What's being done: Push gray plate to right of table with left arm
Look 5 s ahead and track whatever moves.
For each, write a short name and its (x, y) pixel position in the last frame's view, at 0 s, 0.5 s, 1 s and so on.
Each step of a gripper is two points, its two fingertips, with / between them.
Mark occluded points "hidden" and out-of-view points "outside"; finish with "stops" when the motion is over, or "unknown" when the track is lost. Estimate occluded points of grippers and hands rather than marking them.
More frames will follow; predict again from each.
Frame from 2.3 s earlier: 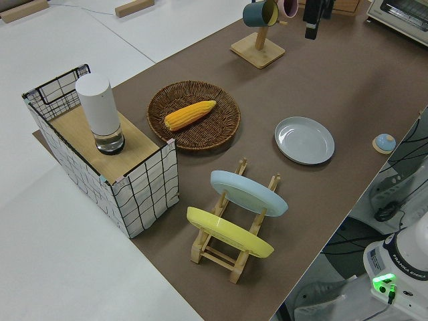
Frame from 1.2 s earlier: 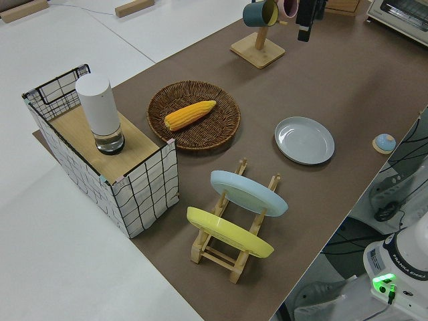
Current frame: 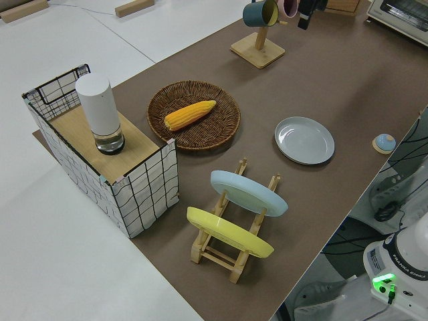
gray plate: (305, 140) (305, 140) (305, 140) (305, 140) (305, 140) (305, 140) (305, 141) (306, 141) (306, 141) (307, 140) (317, 126)
black robot gripper: (302, 28)/(320, 9) (297, 52)/(314, 33) (292, 77)/(307, 58) (289, 102)/(303, 82) (289, 127)/(303, 108) (289, 153)/(302, 133) (291, 162)/(301, 146) (294, 162)/(300, 151) (296, 162)/(299, 157) (298, 161)/(299, 158) (312, 147)/(313, 143)

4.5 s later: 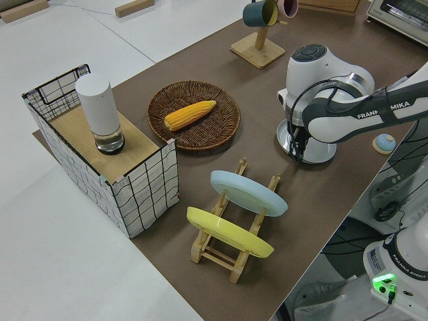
gray plate: (307, 140) (318, 125) (330, 112) (342, 100) (354, 87) (358, 82) (361, 77) (364, 73) stops
black robot gripper: (298, 161)/(299, 158) (313, 145)/(314, 142) (327, 132)/(328, 129) (341, 119)/(343, 116) (356, 106)/(357, 102) (360, 100)/(363, 95) (364, 95)/(369, 88) (367, 90)/(373, 80) (360, 88)/(368, 74) (344, 80)/(352, 63) (318, 68)/(328, 50)

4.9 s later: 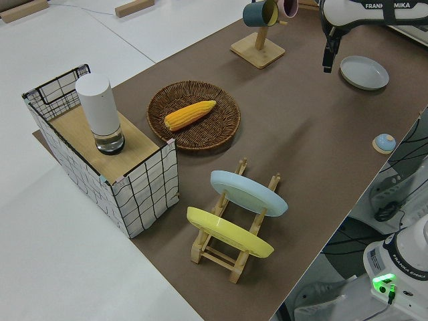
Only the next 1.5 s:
black robot gripper: (327, 72)/(335, 54) (295, 57)/(310, 39) (272, 48)/(292, 30) (263, 48)/(285, 30)

